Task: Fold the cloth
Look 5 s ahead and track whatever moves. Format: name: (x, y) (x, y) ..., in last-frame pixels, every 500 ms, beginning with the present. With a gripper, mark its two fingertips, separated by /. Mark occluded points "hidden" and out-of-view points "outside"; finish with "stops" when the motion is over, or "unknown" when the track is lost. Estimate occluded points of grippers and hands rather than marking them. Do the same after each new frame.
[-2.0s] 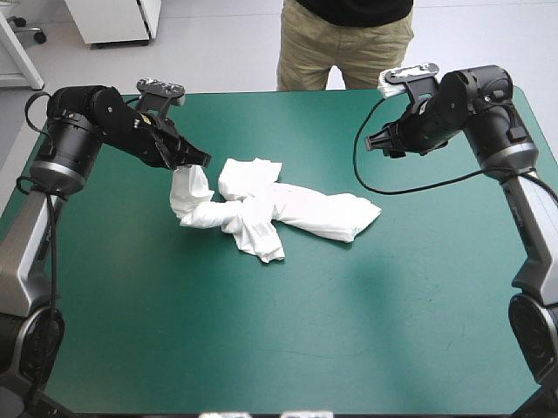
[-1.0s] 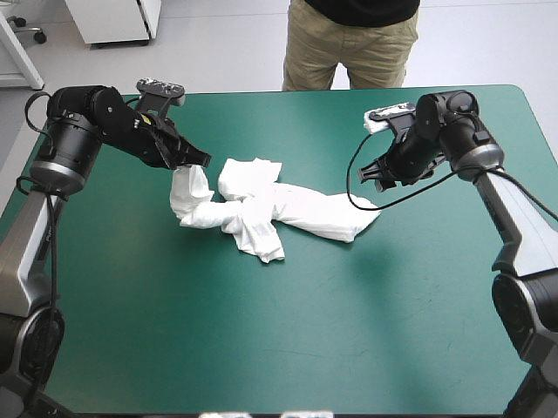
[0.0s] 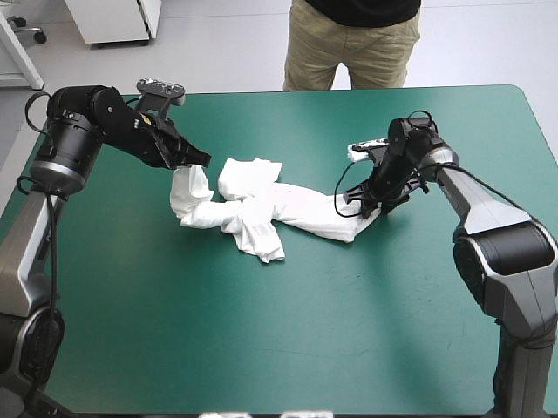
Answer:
white T-shirt: (264, 206) (294, 207) (324, 207) (353, 207) (325, 225) (314, 228) stops
left gripper: (191, 165)/(187, 168) outside outside outside (117, 136)/(119, 140) (153, 144)/(156, 147) (157, 136)/(169, 141) (153, 125)/(176, 133) (210, 143)/(207, 163) (269, 278)/(260, 308) (272, 289)/(261, 318)
right gripper: (364, 212)/(367, 215) outside outside outside (446, 123)/(448, 127) (397, 124)/(400, 128) (398, 105)/(402, 116) (410, 82)/(417, 101) (438, 70)/(447, 98) (459, 77)/(470, 110) (458, 79)/(470, 112)

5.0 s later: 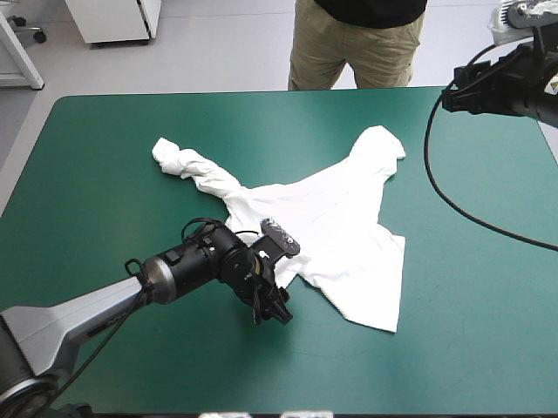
white T-shirt: (312, 228) (313, 227) (314, 226) (317, 221) (325, 210) (312, 160) (252, 127) (331, 205) (281, 223) (274, 216) (273, 216)
left gripper: (272, 289)/(262, 318) (259, 286)/(253, 299) (250, 284)/(248, 286) (245, 270)/(242, 273) (230, 233)/(228, 237) (183, 105)/(184, 109) (59, 9)/(61, 10) outside (105, 33)/(107, 37) (157, 71)/(160, 73) (164, 99)/(168, 100)
right gripper: (459, 78)/(470, 111) (442, 133)/(450, 163) (414, 188)/(421, 213) (385, 218)/(392, 234) (396, 207)/(400, 214) (431, 111)/(433, 116) outside outside (452, 66)/(454, 71) (398, 95)/(401, 99) (368, 117)/(371, 121)

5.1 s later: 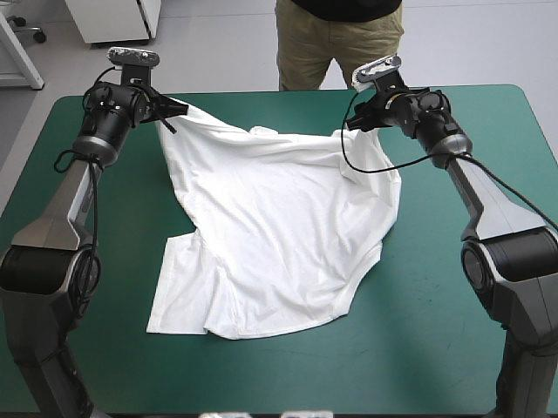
white T-shirt: (272, 217) (274, 219) (274, 219) (274, 219) (274, 219) (274, 219) (274, 219) (274, 219) (274, 219) (279, 208) (292, 159)
left gripper: (160, 104)/(163, 106) (148, 118)/(172, 128) (154, 188)/(169, 202) (160, 258)/(165, 277) (164, 308)/(163, 325) (165, 317)/(162, 324) (165, 320)/(162, 323) (165, 319)/(162, 323) (165, 319)/(162, 322) (164, 272)/(163, 276) (118, 122)/(119, 127)
right gripper: (364, 122)/(367, 125) (364, 92)/(372, 110) (390, 116)/(400, 138) (416, 141)/(429, 167) (433, 156)/(447, 186) (430, 155)/(444, 185) (414, 170)/(424, 195) (398, 192)/(404, 208) (387, 213)/(390, 219) (395, 197)/(397, 200) (432, 105)/(435, 110)

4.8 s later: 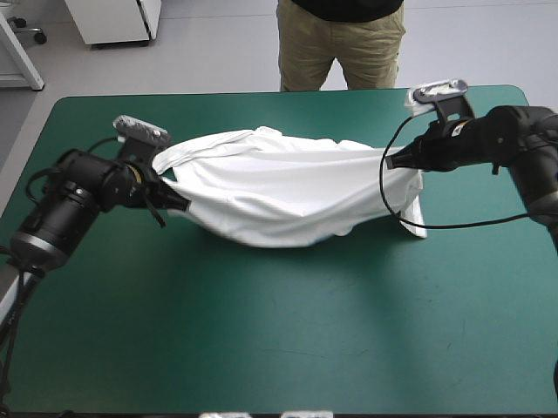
white T-shirt: (285, 185) (305, 116) (310, 157) (316, 201) (318, 224) stops
left gripper: (164, 186)/(165, 190) (41, 16)/(44, 22) (94, 50)/(97, 54) (150, 88)/(153, 91) (182, 120)/(186, 122) (193, 146)/(195, 158) (204, 191)/(200, 219) (206, 288)/(199, 314) (202, 311)/(194, 333) (200, 317)/(195, 327) (199, 320)/(196, 324)
right gripper: (408, 160)/(411, 164) (472, 14)/(475, 20) (438, 43)/(441, 48) (402, 77)/(405, 81) (377, 103)/(381, 110) (390, 94)/(399, 109) (429, 75)/(441, 102) (436, 119)/(448, 151) (427, 136)/(440, 167) (426, 136)/(440, 167) (445, 174)/(455, 203)

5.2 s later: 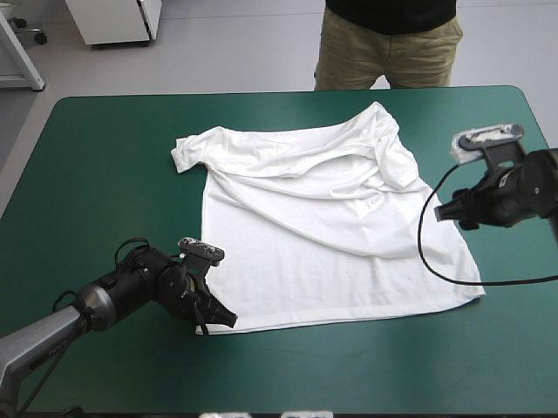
white T-shirt: (319, 226) (319, 226) (319, 226) (315, 214) (296, 157) (277, 107) (279, 181) (289, 180) (294, 99) (296, 75) (301, 135)
left gripper: (199, 320)/(196, 324) (199, 320)/(196, 324) (199, 320)/(196, 324) (179, 287)/(177, 290) (94, 140)/(95, 142) (13, 0)/(16, 0) outside outside outside outside (168, 149)/(168, 153)
right gripper: (459, 200)/(466, 228) (459, 247)/(464, 270) (461, 260)/(464, 276) (469, 246)/(472, 250) (504, 124)/(507, 129) (538, 7)/(541, 13) outside outside outside (427, 32)/(429, 33) (421, 148)/(423, 151)

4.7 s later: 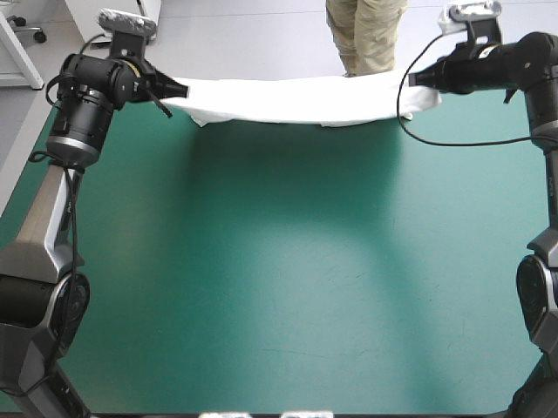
white T-shirt: (301, 99) (302, 158) (299, 193) (302, 234) (303, 252) stops
left gripper: (164, 92)/(166, 96) (170, 187)/(168, 190) (149, 253)/(146, 257) (146, 307)/(143, 311) (150, 325)/(144, 337) (160, 287)/(155, 307) (179, 207)/(174, 226) (192, 173)/(189, 189) (193, 182)/(191, 190) stops
right gripper: (425, 84)/(428, 87) (419, 189)/(420, 192) (435, 252)/(437, 255) (440, 309)/(442, 313) (442, 331)/(444, 337) (446, 293)/(450, 312) (444, 230)/(451, 257) (436, 200)/(443, 227) (434, 196)/(441, 223) (427, 193)/(433, 215) (415, 191)/(420, 206)

